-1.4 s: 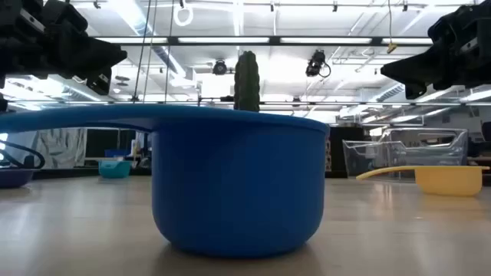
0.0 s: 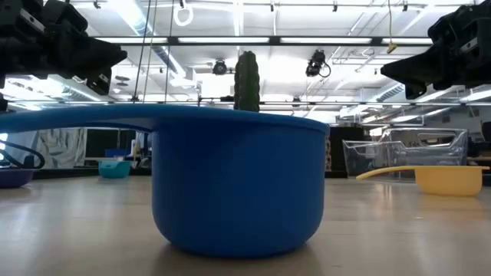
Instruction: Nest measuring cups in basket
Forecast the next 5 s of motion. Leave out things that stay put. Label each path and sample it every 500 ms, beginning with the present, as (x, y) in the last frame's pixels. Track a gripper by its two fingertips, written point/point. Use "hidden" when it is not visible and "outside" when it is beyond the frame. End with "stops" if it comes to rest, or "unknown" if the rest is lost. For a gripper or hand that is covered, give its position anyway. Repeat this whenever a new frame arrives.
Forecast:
robot's right gripper: (382, 71)/(380, 73) (382, 71)/(380, 73) (382, 71)/(380, 73) (382, 71)/(380, 73) (382, 45)/(380, 48) outside outside outside outside outside outside

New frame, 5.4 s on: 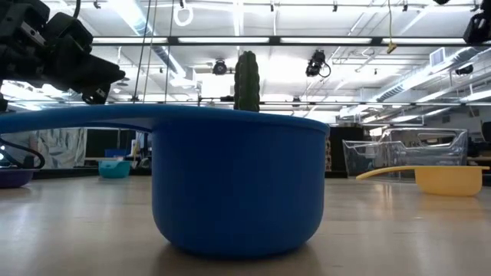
robot's left gripper: (125, 77)/(121, 73) (125, 78)/(121, 73) (125, 78)/(121, 73) (125, 76)/(122, 72) (125, 76)/(122, 71) (125, 76)/(122, 72) (125, 76)/(122, 72) (125, 77)/(122, 71) (125, 75)/(123, 67) (125, 75)/(124, 68) (86, 44)/(85, 43)
robot's right gripper: outside outside outside outside outside outside outside (481, 68)/(465, 74) (437, 45)/(425, 54) (401, 11)/(391, 26) outside

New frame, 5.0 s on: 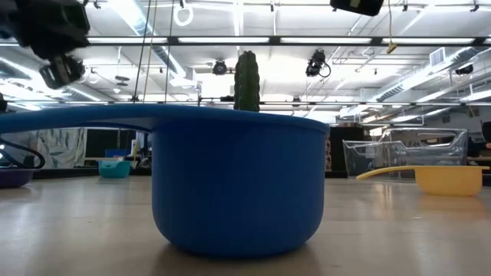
robot's left gripper: (86, 44)/(85, 43) (55, 7)/(54, 4) outside outside outside outside outside (77, 45)/(56, 6) (44, 87)/(19, 19) (182, 82)/(178, 37) (206, 100)/(202, 71)

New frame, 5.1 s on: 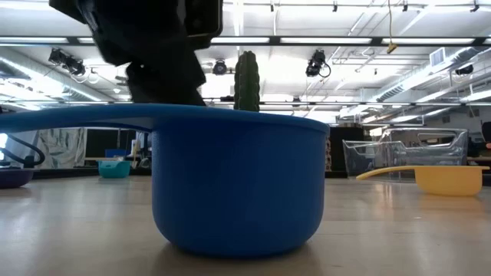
blue measuring cup: (224, 176) (224, 176) (178, 147) (132, 106) (240, 19) (304, 2) (305, 5) stops
robot's left gripper: (201, 113)/(198, 84) (203, 156)/(200, 129) (203, 205)/(203, 190) (188, 188)/(188, 185) (275, 46)/(277, 42) (309, 23)/(311, 21) (293, 44)/(294, 43) (295, 34)/(297, 33) (299, 19)/(301, 17) stops
robot's right gripper: outside outside outside outside outside outside outside outside (353, 25)/(354, 24) (322, 14)/(328, 15) (315, 18)/(324, 19)

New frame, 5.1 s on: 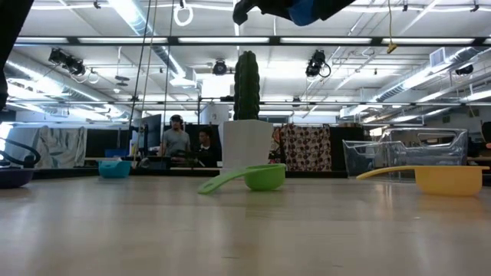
blue measuring cup: (306, 6) (308, 6) (309, 7) (309, 8) (310, 7) (311, 5) (313, 3) (314, 3) (316, 3) (318, 3) (325, 2)
robot's left gripper: (300, 17)/(301, 16) (304, 16)/(306, 14) (308, 13)/(309, 11) (307, 12)/(313, 8) (302, 8)/(311, 2) outside outside outside outside outside outside
robot's right gripper: (314, 20)/(323, 20) (308, 19)/(317, 19) (310, 24)/(312, 24) (311, 25)/(312, 24) (313, 25)/(314, 25) (313, 20)/(313, 20) (314, 14)/(315, 14) (315, 13)/(316, 12) (316, 13)/(317, 13) (318, 14)/(318, 14) (323, 14)/(323, 14)

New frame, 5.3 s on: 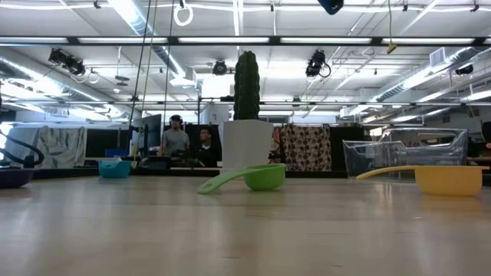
blue measuring cup: (331, 1) hidden hidden hidden hidden hidden hidden hidden hidden (483, 27) hidden
robot's right gripper: (334, 5)/(334, 5) outside outside outside outside outside outside outside outside outside outside

